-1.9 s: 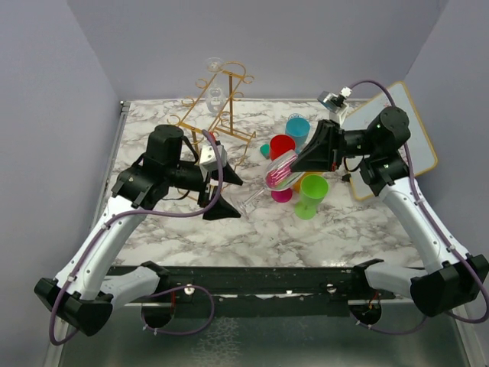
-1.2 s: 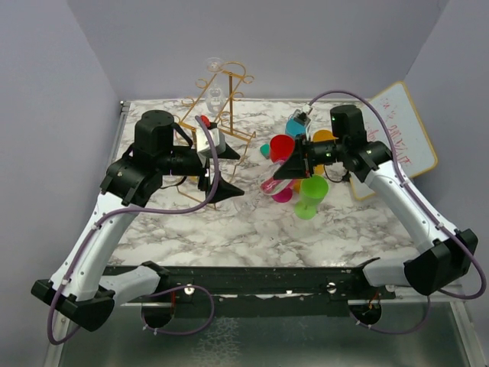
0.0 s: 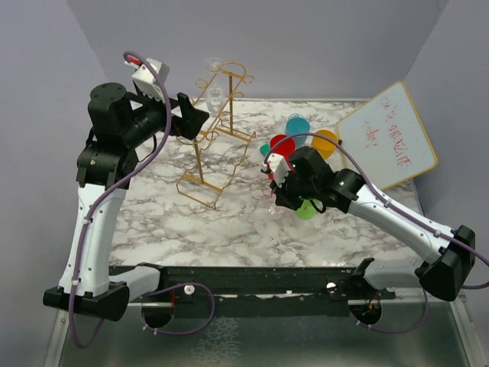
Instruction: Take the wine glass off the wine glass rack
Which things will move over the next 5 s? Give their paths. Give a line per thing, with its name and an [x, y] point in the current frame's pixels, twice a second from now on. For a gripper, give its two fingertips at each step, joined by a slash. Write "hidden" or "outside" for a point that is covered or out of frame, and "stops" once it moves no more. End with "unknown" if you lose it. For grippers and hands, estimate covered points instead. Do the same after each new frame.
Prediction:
clear wine glass: [215, 87] [215, 87] [215, 87] [215, 87] [215, 87] [215, 87] [215, 87] [221, 81] [217, 75] [210, 69] [203, 63]
robot's left gripper: [179, 101]/[207, 112] [168, 98]/[199, 106] [163, 87]/[194, 94] [168, 57]/[193, 60] [191, 62]/[204, 58] [198, 60]/[207, 56] [206, 64]/[211, 61] [210, 65]/[212, 64] [212, 61]/[212, 61] [199, 54]/[199, 54] [193, 49]/[193, 49]
robot's right gripper: [277, 201]/[278, 200] [274, 204]/[277, 199] [267, 202]/[277, 186] [260, 167]/[279, 153] [267, 159]/[288, 149] [270, 158]/[292, 150] [273, 159]/[295, 151] stops

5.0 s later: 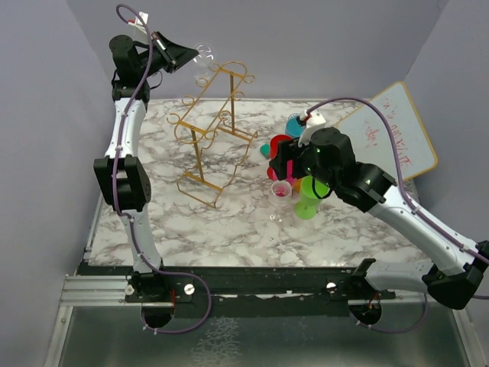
clear wine glass: [203, 63] [210, 76] [217, 89] [225, 102] [234, 115] [242, 128] [250, 134] [258, 150] [269, 169] stops
robot's left gripper: [194, 50]/[194, 50] [174, 44]/[174, 44] [195, 74]/[195, 75] [222, 111]/[222, 111] [238, 129]/[238, 129] [239, 135]/[240, 141] [240, 141]/[240, 142] [240, 173]/[240, 174] [241, 197]/[241, 197] [243, 198]/[243, 199] [245, 196]/[245, 196]
robot's right gripper: [271, 161]/[293, 154] [261, 165]/[282, 158] [267, 149]/[286, 144] [260, 138]/[267, 128] [252, 137]/[253, 133] [251, 140]/[251, 140] [249, 145]/[252, 140] [287, 107]/[295, 103] [285, 136]/[282, 135] stops

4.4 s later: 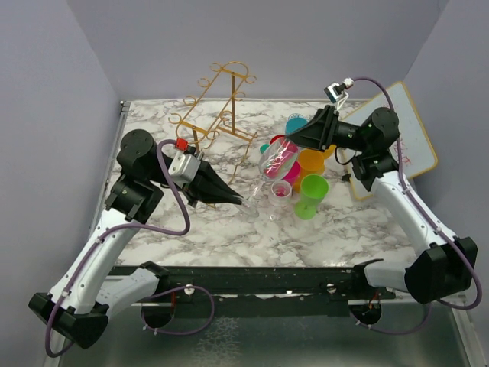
clear wine glass: [272, 171] [270, 168] [274, 171] [279, 174] [282, 175] [281, 176] [279, 179] [277, 180] [277, 177] [266, 198] [263, 214]
robot's left gripper: [243, 199]/[243, 199] [244, 196]/[244, 196] [245, 196]/[245, 196] [246, 199]/[246, 199] [248, 196]/[248, 196] [247, 192]/[245, 195] [251, 175]/[242, 204] [244, 173]/[240, 207] [238, 163]/[238, 199] [237, 139]/[243, 175] [207, 110]/[233, 128]
robot's right gripper: [284, 139]/[282, 139] [286, 133]/[286, 134] [290, 143]/[287, 142] [295, 155]/[291, 154] [301, 160]/[299, 159] [301, 162]/[299, 160] [295, 168]/[294, 166] [293, 170]/[292, 168] [292, 167]/[291, 166] [269, 195]/[270, 193] [260, 224]/[261, 222]

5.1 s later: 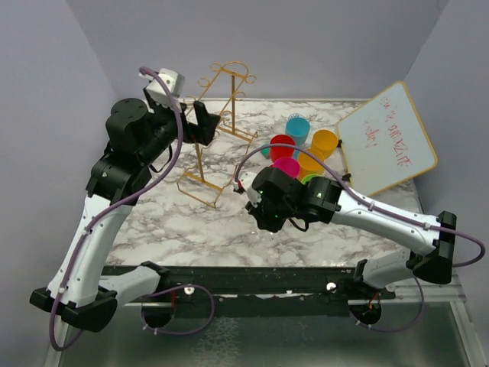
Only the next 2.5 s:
robot's left gripper: [189, 105]/[220, 116] [142, 104]/[176, 101] [111, 127]/[143, 115] [121, 157]/[149, 145] [121, 156]/[150, 143] unknown
robot's right gripper: [261, 224]/[262, 222] [258, 223]/[259, 221] [249, 225]/[258, 211] [247, 175]/[270, 153] [319, 113]/[349, 114] unknown

